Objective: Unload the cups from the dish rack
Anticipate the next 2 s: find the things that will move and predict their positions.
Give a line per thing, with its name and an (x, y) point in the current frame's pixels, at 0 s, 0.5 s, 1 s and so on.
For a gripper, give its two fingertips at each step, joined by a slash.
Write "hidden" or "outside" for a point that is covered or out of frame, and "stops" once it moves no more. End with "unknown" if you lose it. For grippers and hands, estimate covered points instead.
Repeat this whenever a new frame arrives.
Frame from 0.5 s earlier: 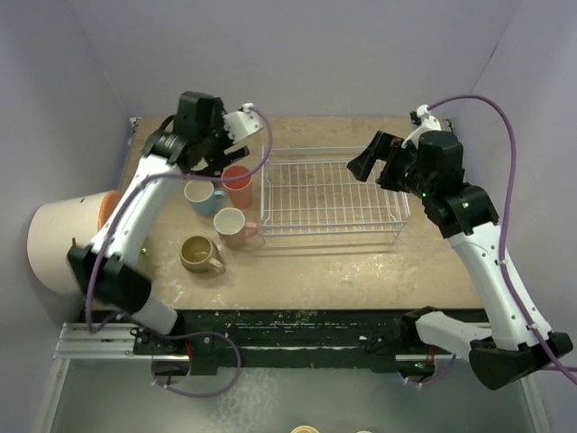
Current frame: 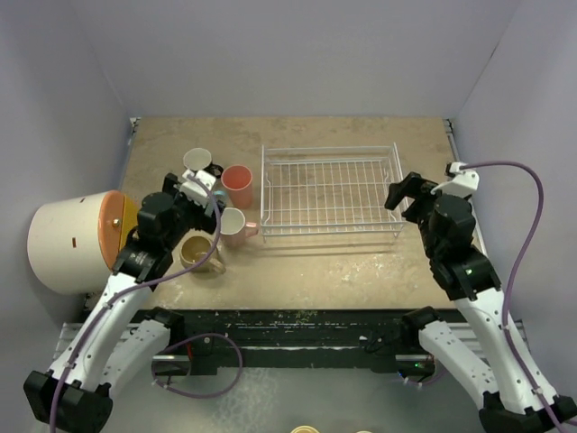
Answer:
robot's left gripper: (187, 188)/(219, 205) (186, 222)/(217, 236) (180, 228)/(210, 240) (175, 227)/(206, 234) (171, 227)/(203, 233)
robot's right gripper: (392, 184)/(426, 194) (410, 196)/(443, 210) (412, 208)/(445, 222) (406, 214)/(439, 225) (397, 215)/(430, 224)

